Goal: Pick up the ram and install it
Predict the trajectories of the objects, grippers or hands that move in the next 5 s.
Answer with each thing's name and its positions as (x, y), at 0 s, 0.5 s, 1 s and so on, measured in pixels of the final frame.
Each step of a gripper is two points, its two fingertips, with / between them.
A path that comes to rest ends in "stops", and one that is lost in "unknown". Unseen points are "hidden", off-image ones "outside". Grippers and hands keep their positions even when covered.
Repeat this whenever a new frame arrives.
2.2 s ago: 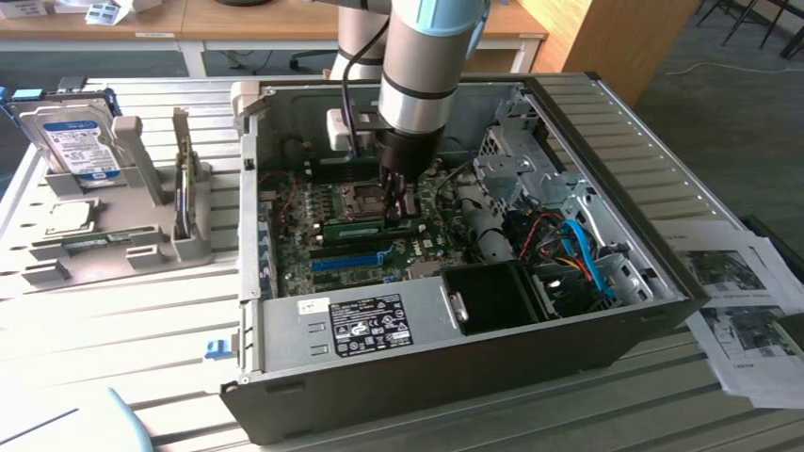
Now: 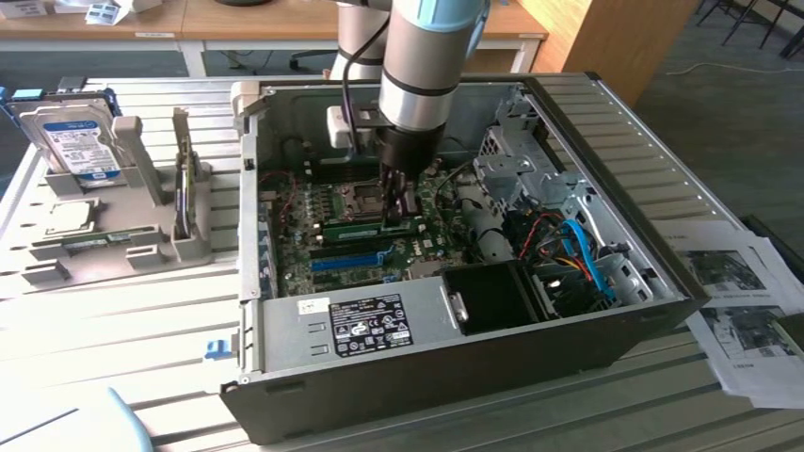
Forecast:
black robot gripper: (393, 226)/(391, 218) (393, 224)/(391, 217) (393, 223)/(391, 215) (393, 221)/(391, 213) (394, 219)/(391, 211) (394, 217)/(391, 209) (394, 214)/(391, 207) (394, 212)/(391, 204) (394, 209)/(391, 202) stops

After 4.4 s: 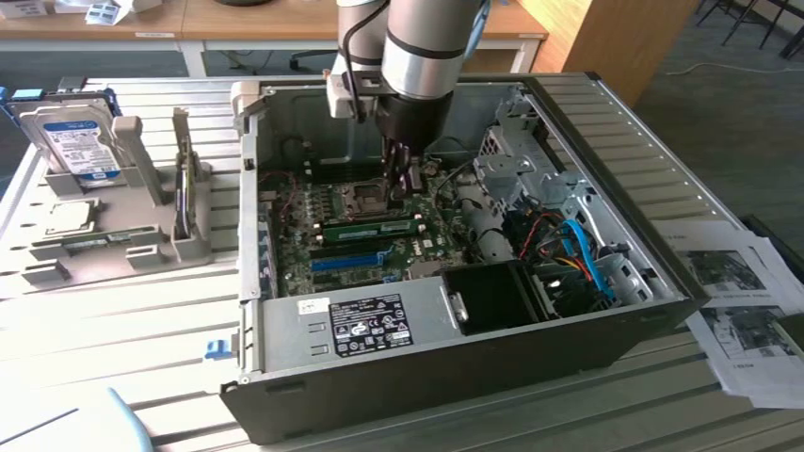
black robot gripper: (394, 207)/(391, 200) (395, 206)/(391, 198) (396, 204)/(391, 197) (396, 203)/(391, 196) (396, 202)/(391, 195) (396, 201)/(391, 193) (396, 199)/(391, 192) (396, 197)/(391, 190) (397, 195)/(391, 189) stops

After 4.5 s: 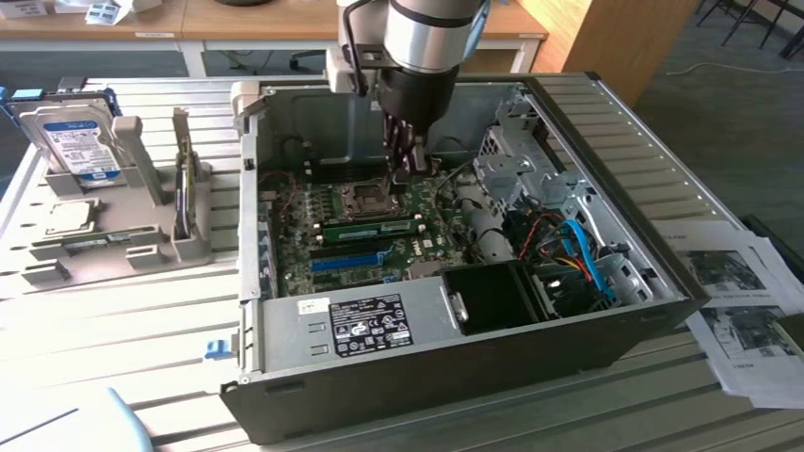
black robot gripper: (397, 193)/(391, 187) (397, 191)/(391, 185) (398, 189)/(391, 183) (398, 186)/(391, 182) (399, 185)/(391, 180) (399, 183)/(391, 179) (400, 180)/(391, 177) (401, 177)/(391, 175) stops

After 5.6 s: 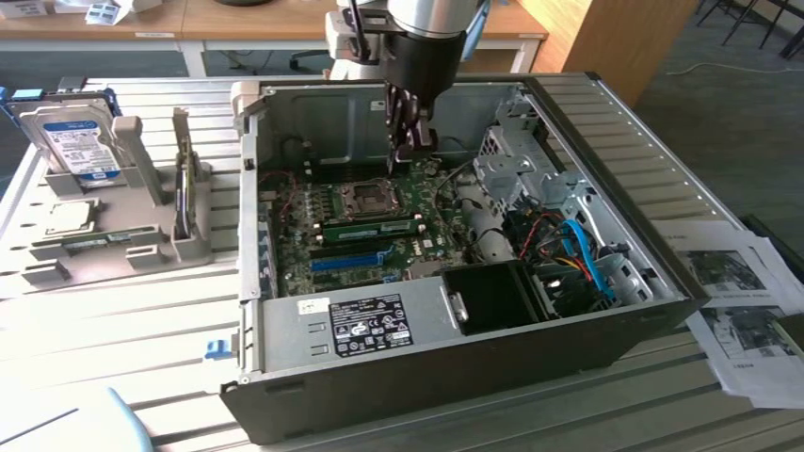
black robot gripper: (401, 173)/(391, 171) (401, 173)/(391, 171) (401, 173)/(391, 171) (404, 172)/(394, 170) (411, 171)/(400, 169) (420, 171)/(407, 168) (427, 170)/(414, 167) stops

